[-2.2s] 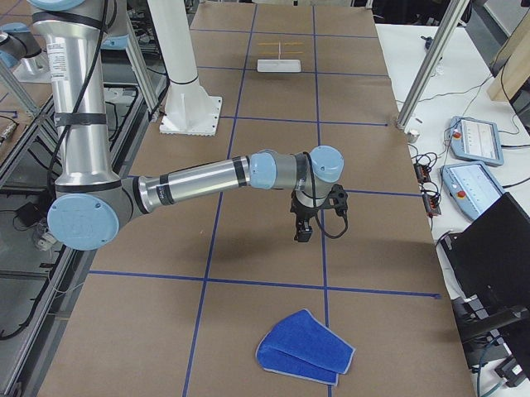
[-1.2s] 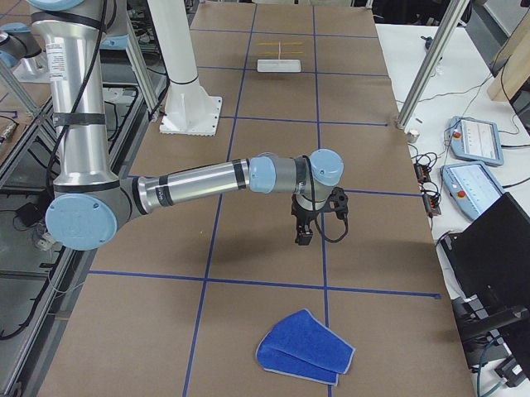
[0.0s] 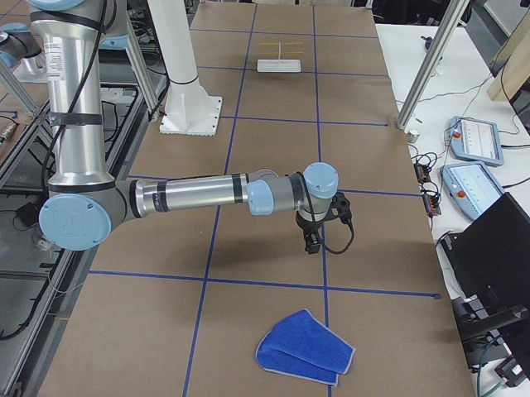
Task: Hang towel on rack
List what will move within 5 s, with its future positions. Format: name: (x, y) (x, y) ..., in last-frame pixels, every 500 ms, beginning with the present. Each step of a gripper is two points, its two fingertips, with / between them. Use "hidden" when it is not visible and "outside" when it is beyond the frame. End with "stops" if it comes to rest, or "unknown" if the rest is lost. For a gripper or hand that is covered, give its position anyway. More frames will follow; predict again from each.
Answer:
blue towel: (305, 348) (305, 348) (305, 348) (305, 348) (305, 348) (305, 348) (305, 348) (305, 348) (310, 325) (317, 294) (325, 241)
robot's left gripper: outside/(294, 3) outside/(294, 3) outside/(294, 3) outside/(294, 4) outside/(293, 3) outside/(293, 3) outside/(293, 3) outside/(293, 3) outside/(293, 3) outside/(296, 3) (303, 10)/(306, 12)
robot's right gripper: (301, 223)/(308, 248) (301, 221)/(309, 246) (301, 217)/(309, 243) (299, 238)/(305, 265) (303, 286)/(308, 316) (280, 313)/(280, 344) (266, 326)/(264, 356) (268, 334)/(268, 352) (277, 338)/(277, 338) (310, 290)/(310, 291) (335, 200)/(335, 200)

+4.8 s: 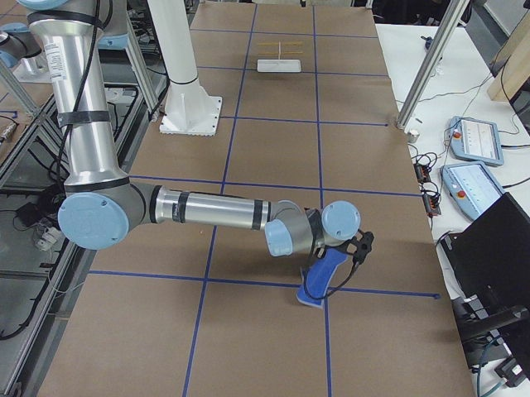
blue towel: (320, 277) (330, 196) (338, 127) (339, 95) (338, 76) (336, 71) (333, 65) (332, 64) (330, 63) (326, 65) (315, 74)
robot's left gripper: (299, 3)/(301, 6) (308, 19)/(314, 20) (308, 35)/(319, 35) (307, 52)/(323, 49) (309, 62)/(327, 55) (309, 64)/(328, 57) (307, 66)/(326, 59) (306, 66)/(325, 59) (309, 66)/(323, 60) (313, 64)/(318, 62) (316, 64)/(316, 63)
robot's right gripper: (324, 242)/(324, 243) (342, 153)/(342, 153) (343, 99)/(343, 99) (344, 67)/(344, 67) (344, 44)/(343, 44) (339, 39)/(338, 39) (337, 35)/(336, 35) (335, 31)/(334, 31) (333, 29)/(332, 29) (334, 32)/(333, 32) (334, 34)/(328, 37)

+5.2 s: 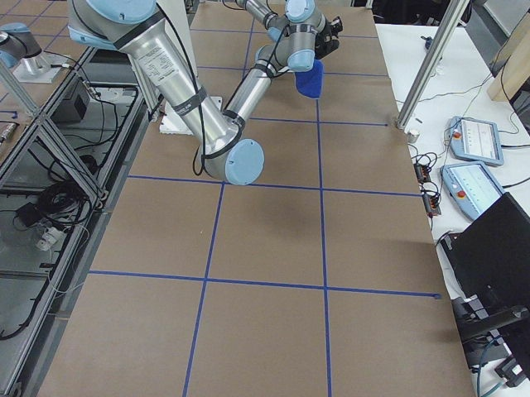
blue towel: (310, 77) (312, 73) hidden hidden hidden (279, 47) (278, 45) (278, 44) (278, 45) (279, 48) (279, 51)
robot's left gripper: (316, 63)/(316, 63) (312, 54)/(312, 54) (311, 47)/(311, 47) (309, 39)/(309, 39) (300, 41)/(300, 41) (286, 30)/(286, 30) (285, 25)/(285, 25) (285, 23)/(285, 23) (284, 23)/(284, 23) stops
robot's right gripper: (336, 36)/(323, 45) (340, 43)/(319, 58) (339, 51)/(320, 67) (338, 57)/(321, 75) (338, 60)/(321, 79) stops

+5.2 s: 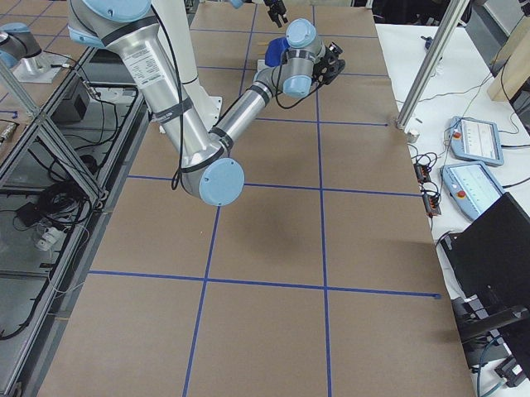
robot's left gripper: (279, 27)/(284, 22) (279, 25)/(285, 20) (292, 16)/(293, 17) (301, 13)/(300, 21) (301, 6)/(298, 14) (291, 9)/(287, 16) (287, 9)/(284, 16) (289, 7)/(284, 14) (292, 1)/(287, 8) outside/(291, 6) outside/(291, 5)
robot's right gripper: (336, 62)/(319, 80) (339, 71)/(323, 91) (343, 108)/(332, 130) (328, 160)/(326, 182) (311, 198)/(314, 221) (301, 222)/(308, 247) (299, 226)/(307, 251) (302, 223)/(311, 247) (304, 220)/(315, 245) (306, 218)/(316, 243) (305, 213)/(315, 237)

